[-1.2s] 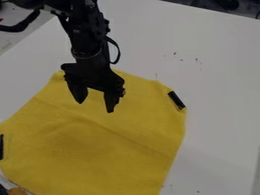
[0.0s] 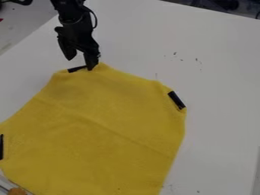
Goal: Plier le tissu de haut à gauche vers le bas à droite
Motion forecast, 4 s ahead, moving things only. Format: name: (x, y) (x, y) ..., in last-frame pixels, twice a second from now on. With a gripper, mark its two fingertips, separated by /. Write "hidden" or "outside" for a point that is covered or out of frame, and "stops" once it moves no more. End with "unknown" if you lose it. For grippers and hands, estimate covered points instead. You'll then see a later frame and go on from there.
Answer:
yellow cloth with black tabs: (93, 139) (93, 139) (92, 139) (91, 137) (89, 133) (88, 126) (91, 126) (93, 131) (95, 136)
black robot gripper: (69, 60)/(89, 70) (69, 61)/(87, 71) (70, 62)/(85, 72) (76, 66)/(84, 71) (78, 64)/(81, 67) (76, 55)/(79, 58) (86, 64)/(89, 66) (98, 90)/(101, 93) (109, 117)/(113, 120)

